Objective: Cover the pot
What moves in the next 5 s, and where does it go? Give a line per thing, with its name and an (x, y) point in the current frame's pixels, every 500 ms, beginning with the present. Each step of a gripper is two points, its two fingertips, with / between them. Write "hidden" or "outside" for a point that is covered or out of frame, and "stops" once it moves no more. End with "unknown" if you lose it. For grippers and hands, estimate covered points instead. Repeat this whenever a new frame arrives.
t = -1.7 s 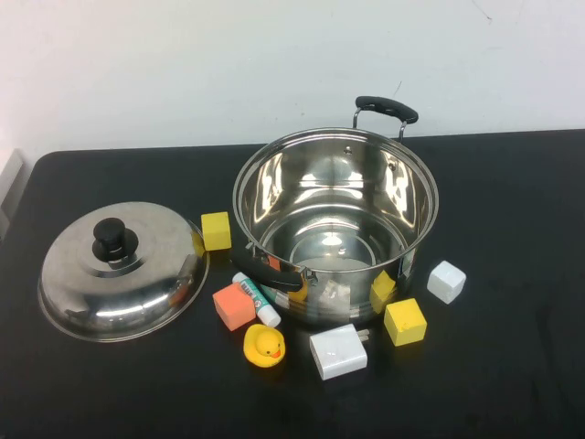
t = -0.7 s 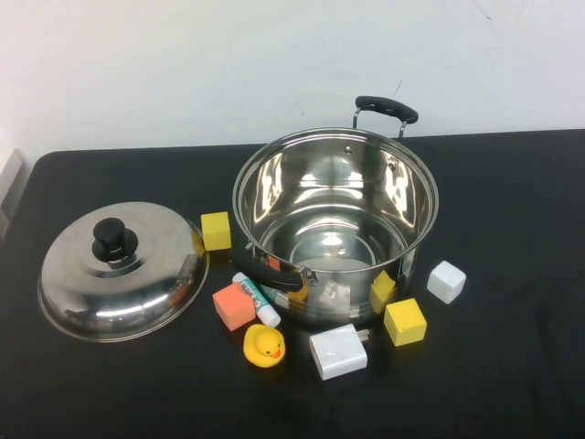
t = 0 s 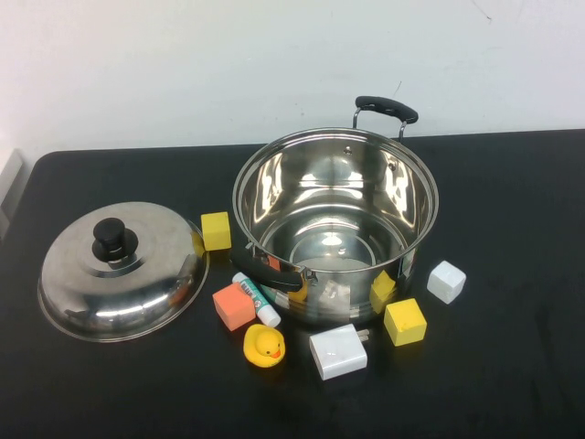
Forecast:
steel lid with black knob: (123, 272) (123, 272) (123, 272) (123, 272) (123, 272) (119, 271) (106, 212) (226, 151) (340, 151) (359, 172) (336, 182)
robot's left gripper: outside outside outside outside (49, 195)/(103, 191) (80, 235)/(109, 233) (54, 181)/(86, 181) (140, 37)/(177, 44) (330, 109)/(360, 123) (331, 131)/(358, 146) (305, 109)/(333, 120)

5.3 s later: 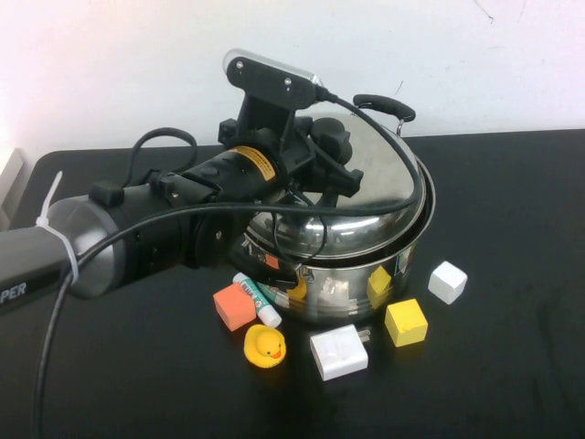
steel lid with black knob: (330, 185) (340, 180) (352, 183) (352, 185) (351, 185) (348, 187) (349, 187) (353, 185) (356, 180) stops
steel pot with black handles: (333, 221) (338, 219) (350, 221) (350, 222) (348, 222) (347, 221) (348, 219) (352, 214) stops
robot's left gripper: (299, 128)/(327, 137) (306, 128)/(334, 138) (325, 139)/(352, 152) (324, 143)/(351, 154) (319, 140)/(347, 150) (320, 134)/(347, 144) (320, 131)/(347, 142) (325, 136)/(352, 145) (317, 123)/(356, 136) outside (13, 87)/(13, 87)

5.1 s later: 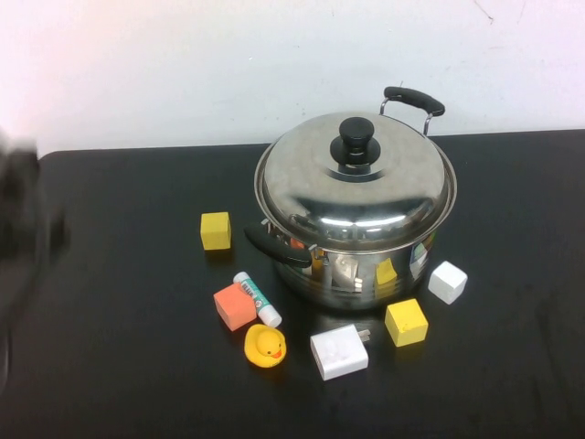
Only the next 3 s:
robot's left gripper: (20, 154)/(20, 154) (31, 349)/(31, 349) (28, 332)/(28, 332) outside outside stops

